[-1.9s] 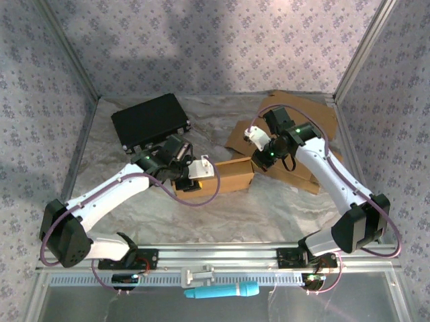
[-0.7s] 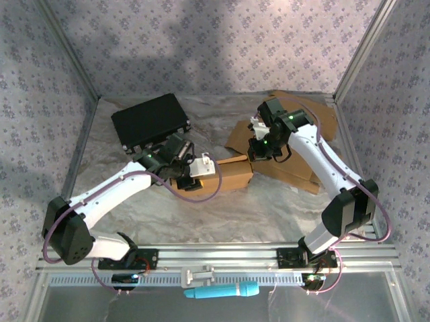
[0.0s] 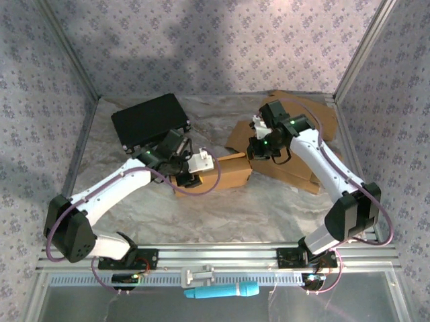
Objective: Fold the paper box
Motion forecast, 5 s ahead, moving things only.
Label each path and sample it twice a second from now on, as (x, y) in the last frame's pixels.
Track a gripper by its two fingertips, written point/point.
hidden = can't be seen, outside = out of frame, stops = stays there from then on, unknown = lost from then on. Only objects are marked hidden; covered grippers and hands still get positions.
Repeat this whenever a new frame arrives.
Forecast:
robot's left gripper: (197, 166)/(200, 179) (194, 162)/(200, 176) (193, 162)/(200, 176) (179, 149)/(192, 164) (150, 162)/(162, 167) (153, 164)/(163, 168) (155, 165)/(164, 168) (155, 168)/(167, 172) (162, 168)/(165, 169) (165, 167)/(165, 167) (166, 169)/(167, 169)

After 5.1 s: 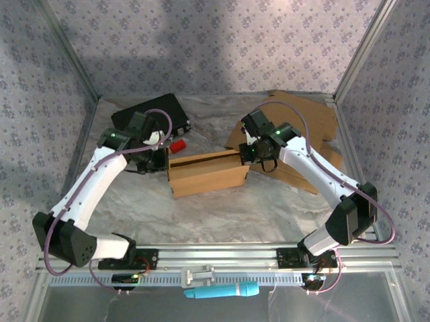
robot's left gripper: (167, 168)/(167, 168) (167, 167)/(167, 167) (168, 166)/(168, 166) (168, 169)/(168, 169) (169, 172)/(169, 172) (169, 176)/(169, 176) (169, 176)/(170, 176) (169, 176)/(170, 176) (167, 178)/(173, 176) (164, 173)/(174, 166) (166, 182)/(173, 177)
robot's right gripper: (246, 159)/(247, 159) (247, 158)/(247, 158) (247, 158)/(248, 158) (247, 158)/(247, 158) (248, 158)/(248, 158) (247, 159)/(250, 159) (255, 149)/(265, 162) (243, 148)/(250, 167) (244, 159)/(250, 171) (246, 163)/(251, 173) (246, 164)/(251, 173)

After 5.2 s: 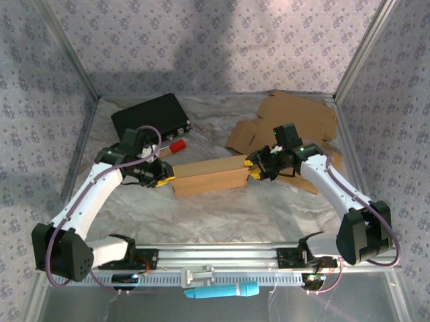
folded brown cardboard box: (210, 176) (212, 176) (210, 186) (200, 187) (189, 189) (164, 186) (140, 183) (131, 182) stops
robot's left gripper: (168, 181)/(173, 177) (170, 181)/(175, 179) (169, 196)/(174, 195) (167, 188)/(175, 185) (166, 173)/(174, 169) (165, 172)/(172, 169) (155, 177)/(163, 174) (153, 180)/(160, 177) (199, 165)/(205, 161) (225, 159)/(230, 152) (228, 152)/(232, 145)
robot's right gripper: (247, 165)/(251, 174) (251, 167)/(257, 174) (254, 162)/(263, 175) (244, 179)/(257, 189) (227, 187)/(238, 190) (190, 178)/(199, 181) (167, 176)/(176, 179) (162, 176)/(174, 179) (260, 132)/(270, 142) (300, 147)/(307, 160) (297, 150)/(304, 163)

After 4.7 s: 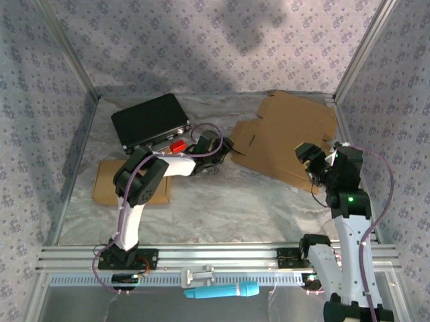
brown cardboard box blank: (288, 141) (288, 141) (289, 141) (284, 138) (279, 129) (278, 131) (277, 132) (279, 129) (284, 124) (270, 144) (256, 147)
robot's left gripper: (227, 152)/(232, 144) (231, 149)/(234, 142) (234, 147)/(236, 143) (230, 138)/(230, 138) (231, 125)/(231, 124) (229, 131)/(229, 131) (229, 137)/(229, 137) (230, 148)/(230, 134) (168, 128)/(173, 112) (167, 136)/(176, 123) (192, 123)/(201, 111)
robot's right gripper: (298, 148)/(305, 161) (297, 151)/(304, 164) (297, 151)/(304, 164) (290, 157)/(296, 171) (279, 152)/(280, 170) (283, 153)/(281, 166) (283, 152)/(282, 156) (289, 140)/(289, 140) (308, 107)/(308, 108) (277, 92)/(277, 92) (253, 110)/(253, 111)

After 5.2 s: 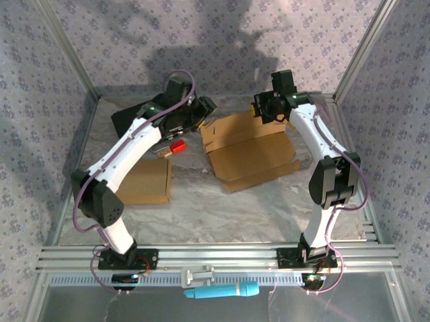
brown cardboard box blank: (251, 146) (251, 147) (257, 149) (266, 149) (268, 147) (268, 145) (267, 145) (267, 145) (271, 148) (269, 154) (266, 165)
robot's left gripper: (203, 120)/(213, 109) (214, 124)/(222, 115) (208, 123)/(216, 112) (203, 141)/(206, 136) (208, 146)/(210, 136) (226, 147)/(225, 137) (206, 132)/(206, 123) (226, 134)/(227, 129) (226, 151)/(232, 143) (219, 155)/(229, 148) (184, 162)/(195, 155)
robot's right gripper: (252, 110)/(252, 110) (251, 111)/(251, 112) (260, 115)/(260, 115) (286, 113)/(286, 113) (295, 111)/(295, 112) (295, 111)/(294, 111) (294, 111)/(294, 112) (294, 108)/(294, 109) (293, 108)/(292, 109) (286, 113)/(286, 114) (267, 123)/(267, 123)

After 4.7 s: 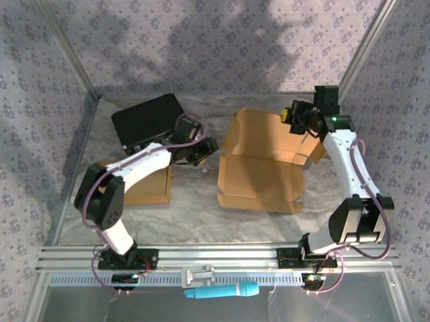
brown cardboard box blank: (265, 156) (267, 170) (259, 159) (258, 156) (258, 155) (257, 154) (257, 152) (256, 151) (258, 151) (258, 153) (258, 155)
robot's left gripper: (206, 158)/(216, 150) (187, 159)/(197, 155) (190, 160)/(201, 159) (180, 158)/(191, 157) (187, 162)/(199, 161) (197, 160)/(208, 162) (202, 158)/(210, 159) (203, 154)/(209, 156) (205, 155)/(212, 157) (209, 155)/(216, 157) (212, 154)/(219, 155)
robot's right gripper: (282, 115)/(282, 116) (262, 125)/(262, 126) (255, 116)/(255, 117) (246, 120)/(246, 121) (243, 117)/(243, 117) (241, 116)/(242, 116) (239, 115)/(239, 116) (237, 114)/(238, 114) (237, 113)/(237, 113) (243, 119)/(243, 119) (245, 123)/(245, 123)

